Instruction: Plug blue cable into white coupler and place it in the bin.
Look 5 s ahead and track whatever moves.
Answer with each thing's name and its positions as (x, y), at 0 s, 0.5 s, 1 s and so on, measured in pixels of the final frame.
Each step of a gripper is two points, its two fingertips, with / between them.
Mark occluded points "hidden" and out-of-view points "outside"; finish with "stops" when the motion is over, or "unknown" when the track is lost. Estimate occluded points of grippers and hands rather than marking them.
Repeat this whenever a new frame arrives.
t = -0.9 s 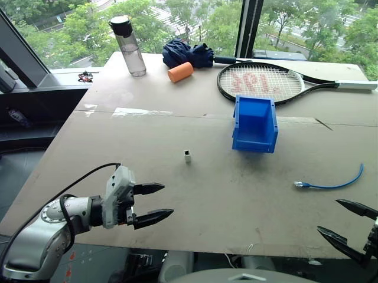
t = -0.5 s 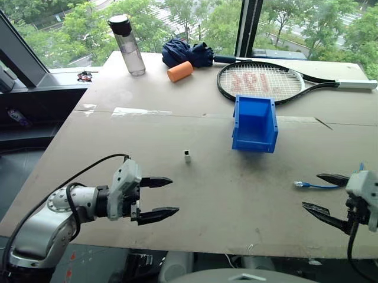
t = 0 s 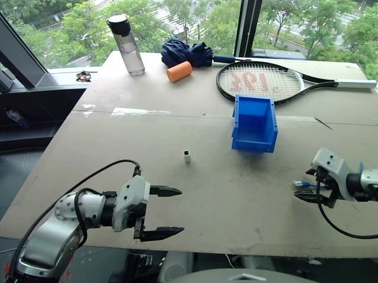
blue network cable: (334, 186) (321, 186) (275, 175) (264, 172) (269, 166) (276, 159) (283, 153) (286, 156) (290, 161) (288, 158) (287, 158)
left gripper: (182, 193)/(185, 228) (194, 198)/(201, 239) (196, 171)/(204, 206) (212, 157)/(220, 184) (223, 159)/(229, 177) (232, 164)/(236, 173) (241, 165)/(243, 169) (243, 167)/(245, 171) stops
right gripper: (305, 172)/(294, 193) (288, 180)/(284, 188) (240, 170)/(238, 174) (262, 172)/(254, 190) (266, 172)/(255, 191) (260, 171)/(248, 185) (252, 157)/(240, 167) (244, 166)/(237, 171) (245, 172)/(240, 178) (247, 170)/(244, 175) (244, 164)/(240, 171)

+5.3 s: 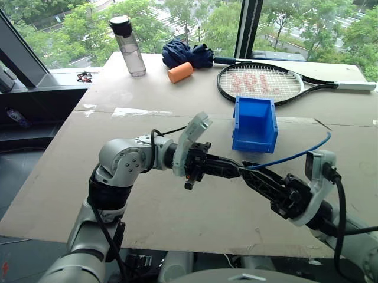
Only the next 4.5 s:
blue network cable: (287, 158) (288, 157) (290, 156) (291, 156) (292, 159) (288, 142) (271, 136) (252, 134) (242, 133) (276, 100)
white coupler: hidden hidden hidden (187, 156) (187, 156) (213, 166) (221, 171) (222, 173) (221, 173) (241, 140)
left gripper: (244, 169)/(245, 173) (226, 158)/(230, 165) (203, 144)/(210, 155) (189, 139)/(198, 153) (188, 150)/(197, 162) (219, 167)/(220, 174) (226, 172)/(228, 179) (228, 176)/(230, 182) (226, 171)/(230, 187) (213, 155)/(221, 177)
right gripper: (242, 161)/(238, 169) (245, 159)/(241, 164) (247, 156)/(245, 160) (249, 156)/(247, 158) (249, 158)/(246, 160) (240, 158)/(237, 162) (232, 161)/(229, 166) (225, 164)/(222, 169) (221, 165)/(219, 170) (244, 128)/(242, 131)

